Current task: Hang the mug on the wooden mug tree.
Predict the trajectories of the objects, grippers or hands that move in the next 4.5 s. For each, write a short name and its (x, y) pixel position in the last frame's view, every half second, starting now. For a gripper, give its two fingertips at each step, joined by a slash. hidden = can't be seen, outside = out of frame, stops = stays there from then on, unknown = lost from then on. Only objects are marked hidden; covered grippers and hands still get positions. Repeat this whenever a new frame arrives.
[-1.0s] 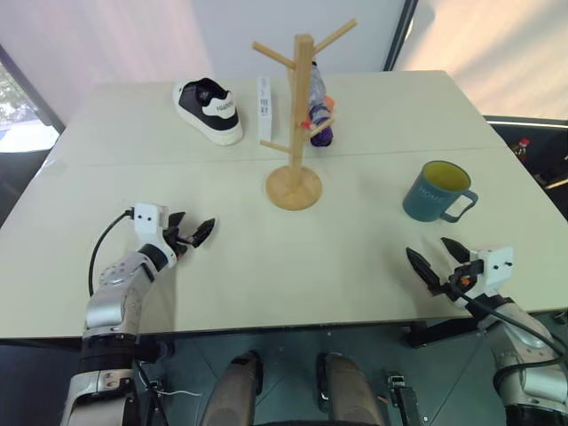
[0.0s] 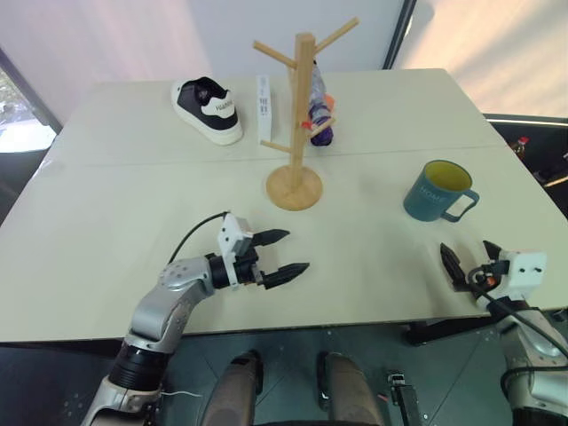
teal mug with yellow interior: (438, 191) (438, 191) (432, 185) (406, 192) (322, 182) (312, 172) (302, 162) (306, 161) (303, 158) (305, 156)
left gripper: (290, 232)/(310, 264) (298, 230)/(317, 264) (292, 226)/(312, 260) (279, 220)/(301, 251) (234, 197)/(258, 223) (223, 181)/(249, 208) (212, 165)/(240, 193) (211, 164)/(240, 193) (210, 163)/(239, 192) (206, 162)/(236, 190)
right gripper: (441, 243)/(484, 241) (448, 217)/(493, 218) (447, 206)/(472, 208) (425, 200)/(433, 194) (349, 162)/(351, 155) (336, 149)/(338, 142) (324, 136)/(326, 130) (331, 135)/(339, 120) (326, 133)/(342, 104) (343, 126)/(370, 87)

